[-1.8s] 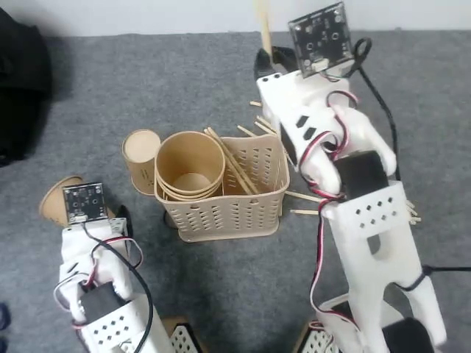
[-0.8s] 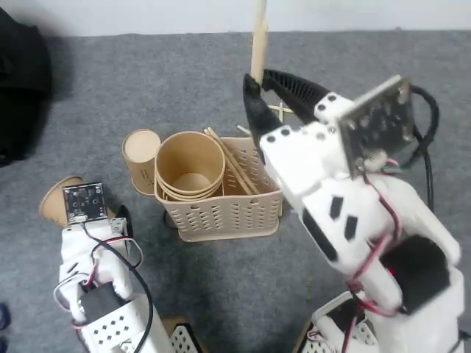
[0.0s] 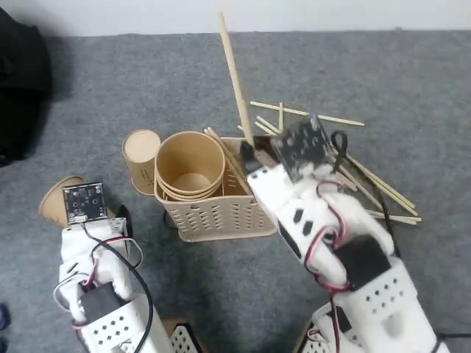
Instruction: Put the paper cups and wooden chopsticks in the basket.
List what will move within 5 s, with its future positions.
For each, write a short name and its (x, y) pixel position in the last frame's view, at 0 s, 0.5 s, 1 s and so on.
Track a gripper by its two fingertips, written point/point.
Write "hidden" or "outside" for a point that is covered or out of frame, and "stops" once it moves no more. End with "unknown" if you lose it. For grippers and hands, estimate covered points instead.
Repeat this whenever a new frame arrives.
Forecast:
wooden chopstick: (241, 101) (238, 127) (241, 165) stops
right gripper: (245, 143)/(255, 138) (253, 160)/(268, 149) (279, 143)/(309, 124) (329, 91)/(365, 80) (376, 56)/(414, 50) (407, 88)/(436, 72) (403, 124)/(426, 105) (382, 153)/(399, 134) (366, 165)/(381, 150) (355, 172)/(367, 161) (353, 163)/(360, 157)

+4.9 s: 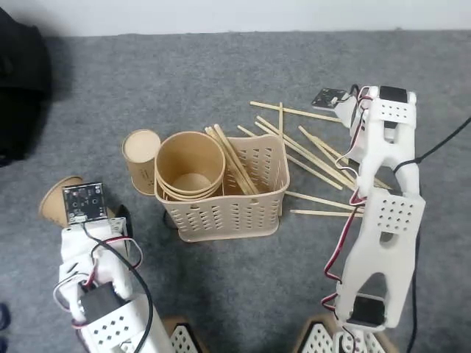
wooden chopstick: (362, 171) (345, 132) (328, 94) (311, 56) (290, 56) (283, 73) (267, 98) (261, 136) (261, 160) stops
right gripper: (357, 171)/(363, 165) (339, 130)/(347, 125) (321, 90)/(331, 85) (303, 50)/(315, 46) (282, 42)/(294, 39) (276, 66)/(288, 64) (261, 93)/(272, 91) (255, 108)/(276, 100) (280, 101)/(310, 89) (331, 97)/(361, 83) (351, 130)/(372, 113)

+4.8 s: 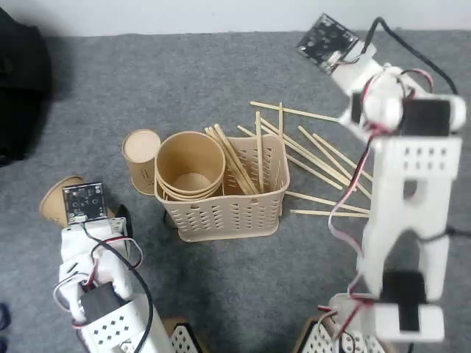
wooden chopstick: (261, 160) (261, 160) (261, 160) (261, 160) (261, 160) (261, 160) (261, 160) (261, 160) (259, 160) (250, 160) (243, 163)
wooden chopstick: (364, 173) (364, 173) (363, 172) (363, 171) (357, 139) (346, 87) (330, 48) (292, 66) (264, 119) (253, 158) (247, 163)
right gripper: (349, 120)/(372, 101) (354, 146)/(372, 130) (355, 157)/(368, 146) (355, 166)/(363, 158) (350, 133)/(358, 129) (342, 74)/(352, 73) (327, 29)/(339, 30) (287, 53)/(299, 53) (258, 98)/(272, 94) (246, 114)/(277, 99) (273, 107)/(307, 91)

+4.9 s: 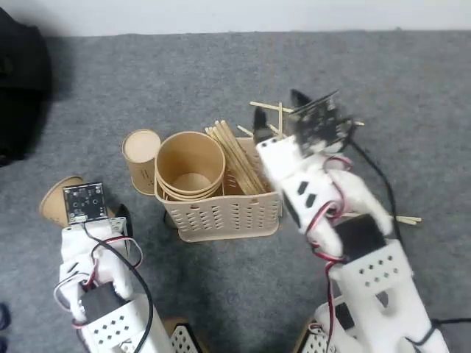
wooden chopstick: hidden (343, 169) (343, 169) (343, 169) (343, 169) (341, 171) (344, 163) (348, 100) (305, 71) (273, 76) (254, 92)
right gripper: (259, 108)/(293, 90) (321, 107)/(353, 94) (344, 127)/(370, 112) (337, 153)/(356, 138) (333, 166)/(349, 153) (334, 171)/(343, 163) (338, 162)/(345, 157) (346, 107)/(354, 103) (297, 67)/(308, 64) (266, 75)/(277, 72) (249, 96)/(259, 94)

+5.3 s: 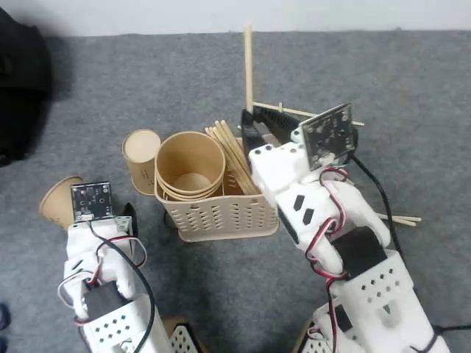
wooden chopstick: (249, 107) (243, 164) stops
wooden chopstick: (307, 114) (307, 114) (307, 114) (307, 114) (307, 114) (307, 114) (307, 114) (307, 114) (309, 120) (317, 123) (336, 90)
right gripper: (245, 111)/(255, 108) (268, 102)/(303, 86) (351, 58)/(389, 51) (373, 49)/(406, 41) (352, 91)/(375, 73) (336, 122)/(354, 104) (328, 137)/(341, 117) (328, 134)/(338, 115) (331, 136)/(336, 122) (339, 135)/(342, 128) (358, 93)/(363, 87)

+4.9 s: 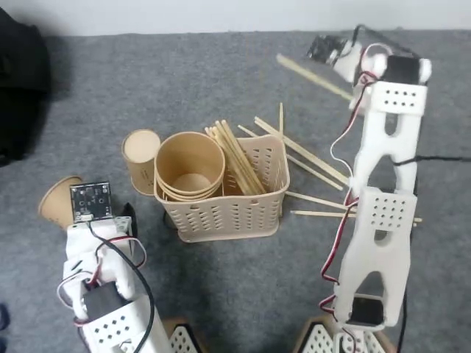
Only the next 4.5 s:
wooden chopstick: (336, 90) hidden (321, 5) (252, 12) (237, 28) (237, 46) (235, 72) (227, 84) (220, 94) (225, 111)
right gripper: (354, 103)/(358, 96) (363, 53)/(371, 48) (315, 11)/(327, 8) (247, 28)/(260, 24) (235, 45)/(247, 40) (238, 74)/(250, 69) (238, 105)/(249, 100) (233, 125)/(244, 120) (228, 130)/(238, 126) (234, 150)/(244, 145)

